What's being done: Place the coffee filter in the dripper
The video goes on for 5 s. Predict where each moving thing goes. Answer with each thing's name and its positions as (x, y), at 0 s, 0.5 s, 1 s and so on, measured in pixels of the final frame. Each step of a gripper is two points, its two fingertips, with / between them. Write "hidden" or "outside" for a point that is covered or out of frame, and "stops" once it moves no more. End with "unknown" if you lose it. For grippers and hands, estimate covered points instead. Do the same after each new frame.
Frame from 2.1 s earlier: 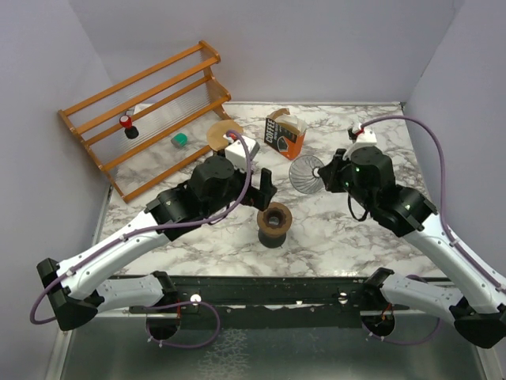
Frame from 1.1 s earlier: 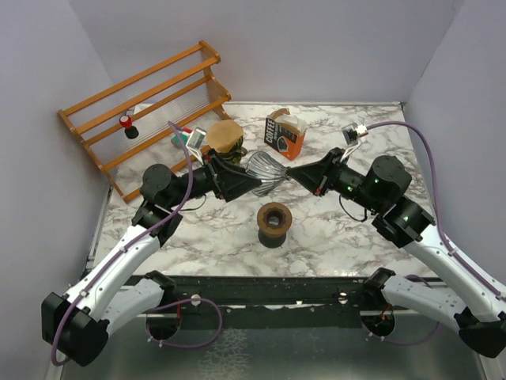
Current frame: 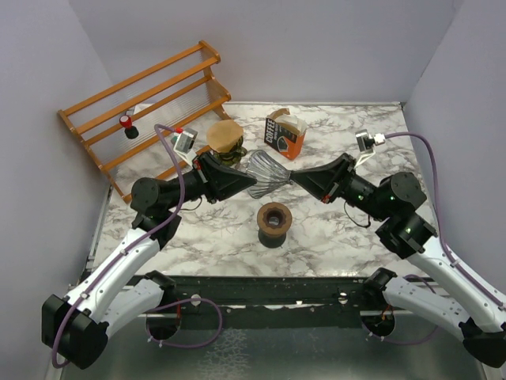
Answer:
ribbed glass dripper cone: (267, 174) (272, 184) (269, 174) (277, 196) (265, 181) (259, 185) (259, 186) (260, 187) (268, 190) (281, 193) (282, 196)
robot's left gripper: (256, 177)/(256, 177) (259, 185)/(259, 185) (260, 179)/(260, 179) (273, 201)/(273, 201) (266, 199)/(266, 199) (261, 204)/(261, 204) (260, 204)/(260, 204) (261, 206)/(261, 206) (260, 183)/(263, 214) (258, 168)/(273, 194) (254, 171)/(273, 183)
robot's right gripper: (292, 172)/(292, 172) (305, 170)/(312, 166) (306, 157)/(322, 153) (290, 163)/(306, 158) (277, 168)/(292, 162) (269, 172)/(279, 168) (271, 178)/(276, 175) (273, 179)/(273, 179) (280, 182)/(280, 182) (297, 183)/(297, 183) (298, 188)/(298, 188)

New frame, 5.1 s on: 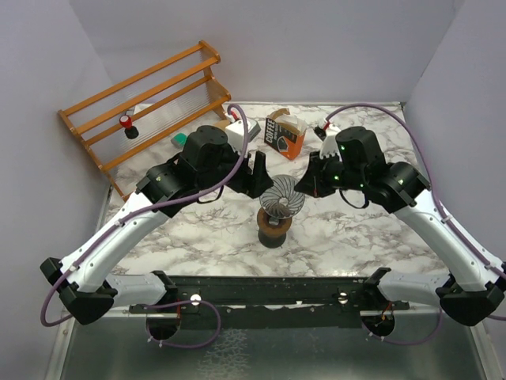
ribbed glass dripper cone: (281, 196) (274, 196) (274, 198) (274, 208) (275, 211) (275, 214) stops
robot's left gripper: (254, 172)/(273, 182) (256, 186)/(268, 190) (261, 192)/(261, 192) (262, 203)/(262, 203) (264, 205)/(264, 205) (264, 209)/(264, 209) (265, 210)/(265, 210) (265, 209)/(265, 209) (264, 208)/(264, 208) (264, 209)/(268, 211) (259, 212)/(268, 217)
robot's right gripper: (297, 187)/(297, 187) (290, 187)/(290, 187) (289, 190)/(289, 190) (291, 201)/(291, 201) (291, 204)/(291, 204) (291, 208)/(291, 208) (289, 208)/(289, 208) (289, 208)/(289, 208) (289, 207)/(289, 207) (286, 204)/(287, 204) (284, 206)/(290, 206)

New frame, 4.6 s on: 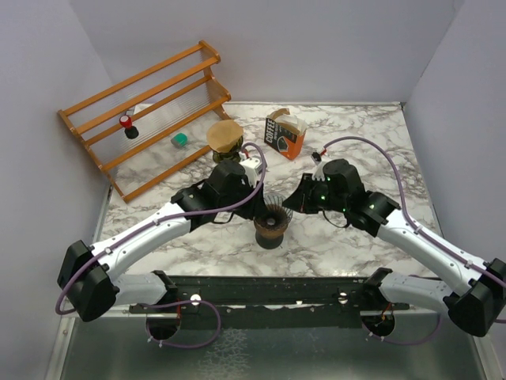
white paper coffee filter: (289, 128) (289, 128) (289, 128) (289, 128) (289, 128) (289, 128) (289, 128) (289, 128) (289, 126) (287, 113) (282, 108)
white paper coffee filter: (291, 127) (291, 127) (291, 127) (291, 127) (291, 127) (291, 127) (291, 127) (291, 127) (291, 126) (288, 113) (284, 108)
robot's left gripper: (263, 210)/(268, 213) (256, 212)/(267, 218) (251, 199)/(268, 211) (234, 173)/(256, 187) (207, 169)/(234, 179) (202, 166)/(230, 175) stops
robot's right gripper: (285, 204)/(286, 204) (284, 206)/(291, 206) (281, 188)/(290, 188) (292, 152)/(303, 151) (302, 131)/(310, 128) (294, 129)/(301, 125) (289, 125)/(297, 122) (292, 126)/(292, 126) (292, 122)/(292, 122) (293, 109)/(293, 109) (297, 97)/(297, 97)

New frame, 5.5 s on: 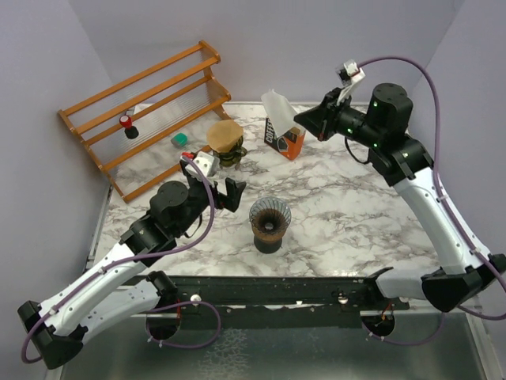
white paper coffee filter: (279, 112) (271, 142) (266, 180) (262, 187) (257, 189) (257, 192) (258, 195) (258, 196) (257, 194) (256, 191) (255, 188)
white paper coffee filter: (281, 111) (272, 140) (268, 176) (264, 183) (260, 184) (261, 186) (262, 188) (264, 188) (265, 187) (265, 184) (264, 181)
robot's left gripper: (217, 168)/(245, 182) (220, 163)/(246, 182) (209, 157)/(235, 185) (222, 168)/(244, 197) (218, 180)/(239, 205) (234, 184)/(245, 207) (245, 177)/(248, 204) (250, 189)/(250, 189) (246, 189)/(246, 189) (234, 187)/(234, 187) (239, 179)/(242, 194)
robot's right gripper: (296, 117)/(296, 117) (295, 144)/(295, 144) (292, 173)/(292, 173) (285, 186)/(285, 186) (287, 183)/(287, 183) (292, 184)/(292, 184) (292, 187)/(292, 187) (293, 187)/(293, 187) (292, 183)/(292, 183) stops

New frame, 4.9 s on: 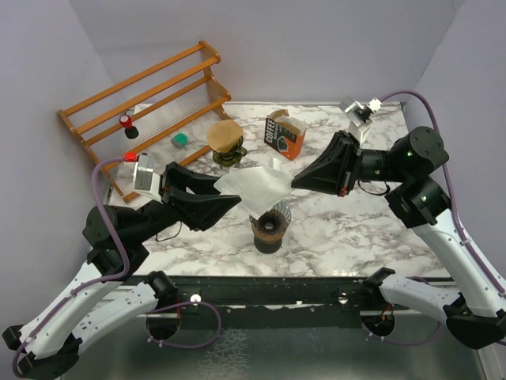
white paper coffee filter: (255, 189) (254, 186) (251, 186) (250, 186) (247, 185) (224, 179) (230, 191) (246, 204) (261, 215) (263, 214) (265, 211)
white paper coffee filter: (264, 182) (262, 180) (261, 181) (266, 188) (337, 261) (352, 246) stops
robot's left gripper: (238, 180)/(241, 194) (256, 174)/(259, 189) (261, 181)/(261, 181) (258, 181)/(258, 181) (254, 182)/(254, 182) (232, 174)/(232, 174) (239, 188)/(239, 188) (264, 217)/(264, 217) (270, 217)/(270, 217) (270, 216)/(271, 218) (266, 211)/(268, 233)
robot's right gripper: (291, 181)/(291, 181) (288, 179)/(288, 179) (286, 178)/(286, 178) (286, 179)/(285, 178) (285, 180)/(285, 180) (288, 178)/(288, 178) (291, 191)/(295, 188) (286, 197)/(285, 179) (271, 217)/(265, 203) (266, 210)/(266, 210) (272, 208)/(272, 208)

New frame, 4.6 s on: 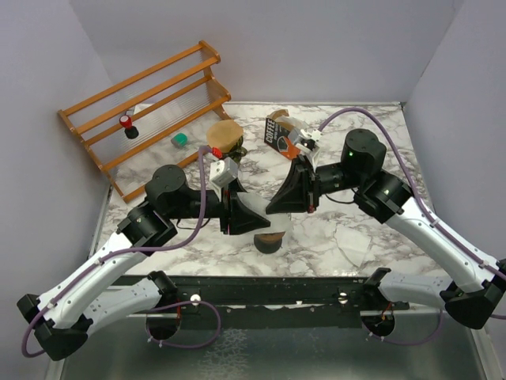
white paper coffee filter: (263, 214) (266, 210) (266, 204) (265, 202) (262, 205) (259, 205) (259, 205) (261, 205) (261, 205) (260, 207) (256, 203)
robot's left gripper: (270, 212)/(271, 223) (266, 212)/(267, 233) (270, 214)/(270, 221) (272, 217)/(272, 217) (265, 222)/(265, 222) (257, 213)/(257, 213) (260, 213)/(260, 213) (261, 214)/(261, 214) (261, 215)/(261, 215) (261, 221)/(261, 221) (259, 220)/(259, 220)
robot's right gripper: (266, 210)/(266, 210) (273, 206)/(273, 206) (272, 200)/(272, 200) (272, 200)/(272, 197) (278, 197)/(277, 183) (278, 190)/(278, 176) (268, 190)/(268, 177) (266, 193)/(266, 180) (264, 193)/(263, 182) (263, 189)/(264, 180) (263, 187)/(264, 178)

